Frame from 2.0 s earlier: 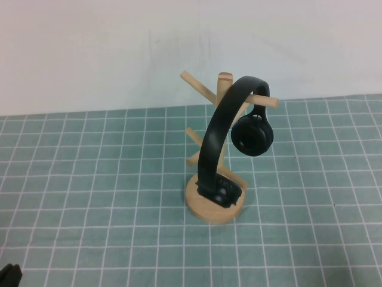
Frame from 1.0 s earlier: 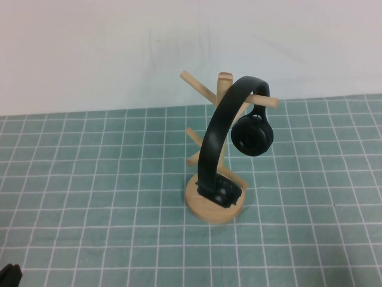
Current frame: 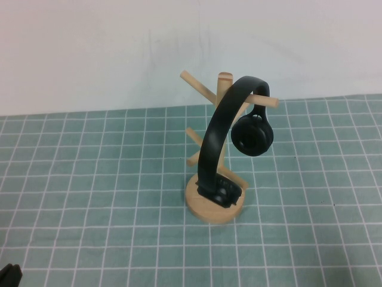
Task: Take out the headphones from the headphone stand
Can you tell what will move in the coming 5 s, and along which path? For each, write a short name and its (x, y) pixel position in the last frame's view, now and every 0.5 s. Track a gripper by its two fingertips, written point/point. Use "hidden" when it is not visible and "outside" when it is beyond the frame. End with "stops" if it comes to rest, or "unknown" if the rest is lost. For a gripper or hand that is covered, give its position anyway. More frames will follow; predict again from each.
black headphones: (233, 141) (233, 141) (233, 141) (233, 141) (233, 141) (233, 141) (233, 141) (230, 129) (233, 136) (247, 128) (276, 129)
right gripper: outside outside outside outside outside outside (254, 164)/(259, 157) (208, 132)/(213, 124) (202, 117)/(205, 112) (204, 120)/(207, 115) (227, 117)/(230, 111)

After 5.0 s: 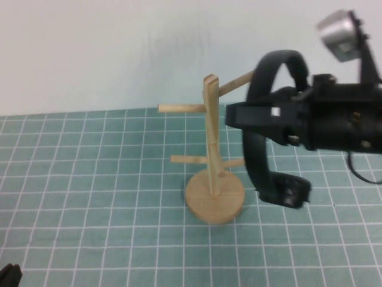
black headphones: (276, 129) (337, 198) (347, 218) (345, 224) (342, 231) stops
right gripper: (227, 117)/(230, 111) (284, 171)/(287, 153) (303, 178)/(306, 161) (312, 173)/(316, 161) (321, 168)/(326, 161) outside outside outside outside outside outside

